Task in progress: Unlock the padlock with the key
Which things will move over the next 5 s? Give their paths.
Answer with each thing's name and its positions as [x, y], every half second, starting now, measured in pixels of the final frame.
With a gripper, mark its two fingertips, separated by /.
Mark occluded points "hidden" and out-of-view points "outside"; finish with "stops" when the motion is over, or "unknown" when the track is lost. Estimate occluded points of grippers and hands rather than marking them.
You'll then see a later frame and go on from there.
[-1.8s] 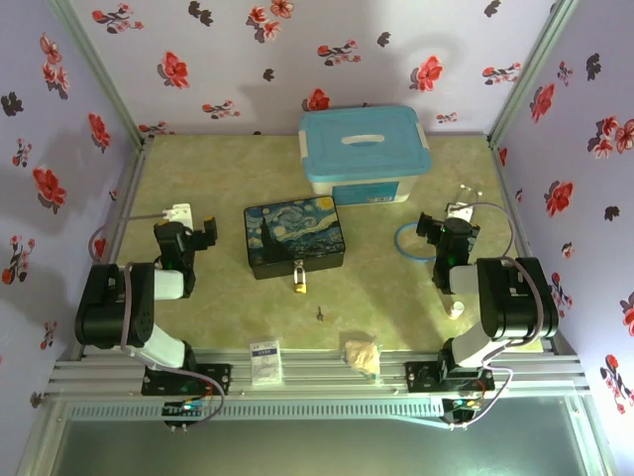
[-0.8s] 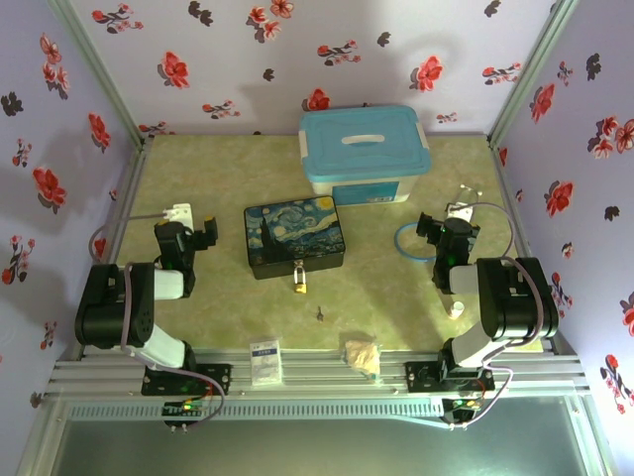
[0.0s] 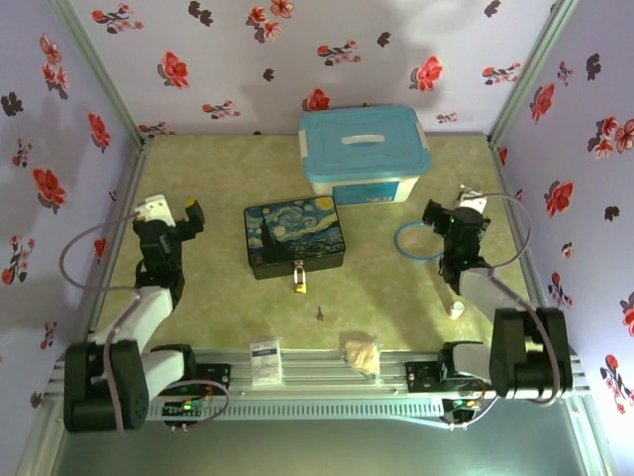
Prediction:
small metal key: [320, 314] [320, 314] hidden hidden hidden hidden hidden [318, 296] [319, 297] [321, 295] hidden
robot's left gripper: [153, 212]/[189, 202] [209, 237]/[236, 228] [256, 284]/[280, 280] [260, 290]/[286, 286] [258, 290]/[285, 286] [258, 290]/[285, 285] [266, 292]/[290, 289] [290, 285]/[308, 280] [314, 282]/[325, 278] [317, 284]/[327, 279] [316, 289]/[324, 272]
robot's right gripper: [438, 203]/[472, 214] [382, 230]/[414, 236] [339, 297]/[363, 291] [309, 314]/[324, 308] [313, 320]/[326, 315] [319, 317]/[325, 314] [327, 312]/[328, 312] [325, 297]/[326, 297] [324, 302]/[325, 302] [326, 297]/[326, 297] [325, 288]/[326, 288]

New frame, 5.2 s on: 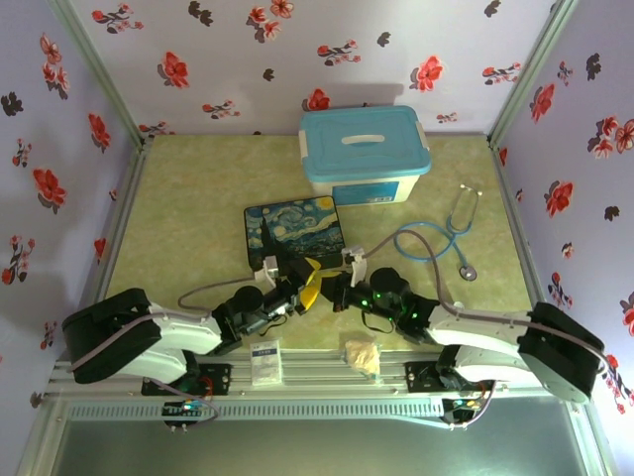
small metal key: hidden hidden [307, 278] [307, 278] [307, 280] [310, 269] [304, 266] [302, 265] [305, 265] [323, 267] [338, 274]
robot's left gripper: [319, 286]/[320, 265] [306, 281]/[302, 259] [303, 277]/[300, 262] [302, 275]/[301, 269] [300, 273]/[300, 273] [308, 255]/[308, 255] [307, 254]/[307, 254] [303, 252]/[303, 252] [293, 254]/[300, 250] [285, 269]/[306, 263] [287, 280]/[304, 277]
robot's right gripper: [318, 277]/[318, 277] [303, 277]/[304, 277] [306, 281]/[306, 280] [307, 281]/[307, 281] [308, 283]/[311, 282] [317, 272]/[332, 263] [305, 269]/[307, 266] [305, 267]/[306, 265] [308, 267]/[309, 266] [333, 270]/[333, 270] [344, 277]/[345, 277]

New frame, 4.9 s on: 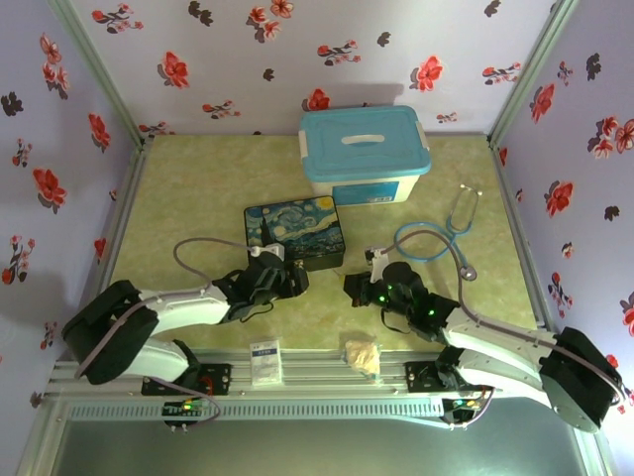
brass padlock: [300, 282] [300, 282] [300, 282] [300, 282] [300, 279] [300, 275] [301, 274] [302, 273] [303, 272] stops
small metal key: [338, 274] [339, 277] [339, 279] [338, 283] [329, 286] [319, 290] [314, 291] [313, 287] stops
robot's left gripper: [286, 281]/[305, 277] [294, 282]/[307, 281] [301, 285]/[307, 285] [303, 284]/[307, 284] [302, 284]/[305, 283] [299, 281]/[301, 279] [301, 278]/[303, 277] [306, 276]/[307, 274] [308, 274]/[309, 272] stops
robot's right gripper: [344, 277]/[344, 276] [344, 279]/[344, 279] [344, 281]/[344, 281] [343, 284]/[343, 284] [337, 288]/[337, 288] [322, 293]/[322, 293] [316, 294]/[316, 294] [319, 293]/[319, 293] [320, 288]/[320, 288] [321, 288]/[321, 288] [321, 282]/[321, 282]

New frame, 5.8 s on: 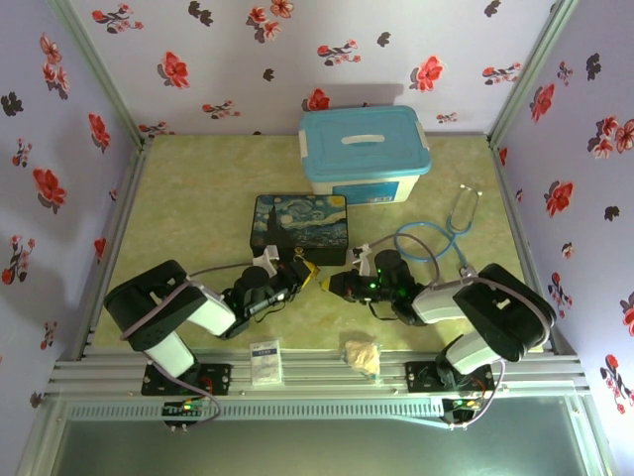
Starry Night tin box: [299, 229] [301, 229] [303, 229] [305, 229] [306, 229] [306, 230] [307, 231] [310, 233] stops
brass padlock: [309, 268] [311, 267] [313, 267] [315, 267] [315, 268] [316, 268] [317, 269] [318, 272] [320, 277] stops
robot's left gripper: [313, 269]/[314, 267] [315, 270]/[315, 268] [317, 268]/[318, 267] [320, 270]/[321, 268] [321, 271]/[322, 269] [321, 272]/[322, 270] [320, 270]/[321, 268] [325, 275]/[326, 273] [325, 280]/[326, 279] stops
robot's right gripper: [325, 284]/[325, 285] [328, 281]/[328, 281] [329, 280]/[330, 280] [333, 278]/[333, 278] [328, 278]/[328, 278] [329, 277]/[329, 277] [328, 276]/[328, 276] [334, 278]/[343, 283] [346, 289]/[359, 282] [334, 302]/[343, 290] [328, 288]/[330, 284]

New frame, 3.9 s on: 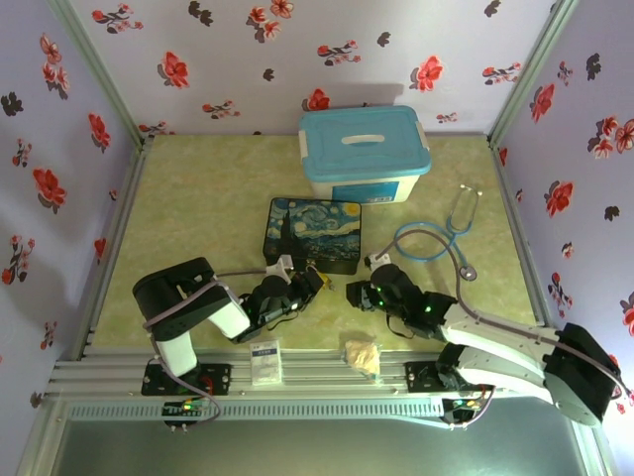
robot's left gripper: [325, 280]/[326, 278] [325, 281]/[326, 280] [323, 281]/[324, 279] [321, 282]/[322, 281] [319, 286]/[322, 282] [314, 287]/[317, 285] [306, 287]/[311, 286] [298, 286]/[304, 285] stops
robot's right gripper: [350, 286]/[363, 283] [337, 303]/[346, 290] [328, 289]/[331, 285] [326, 290]/[326, 289] [320, 294]/[321, 294] [316, 296]/[325, 287] [326, 282]/[335, 277] [329, 280]/[338, 277] stops

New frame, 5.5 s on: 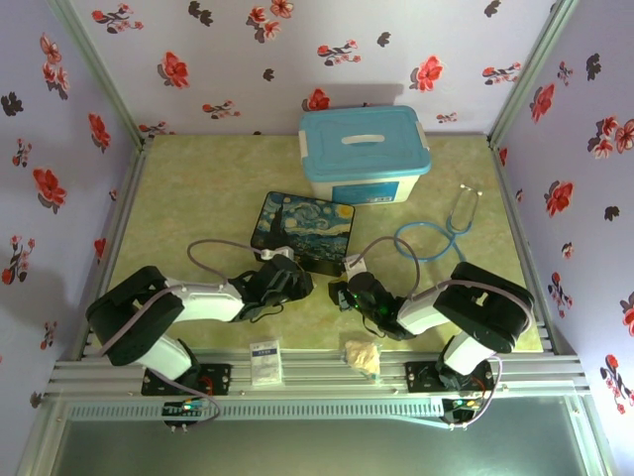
robot's left gripper: [299, 283]/[310, 281] [304, 280]/[314, 278] [309, 278]/[317, 275] [298, 286]/[302, 285] [286, 288]/[294, 289] [291, 287]/[301, 289] [300, 284]/[310, 286] [294, 281]/[306, 283] [292, 285]/[305, 285] [302, 279]/[314, 278] [306, 274]/[318, 273]

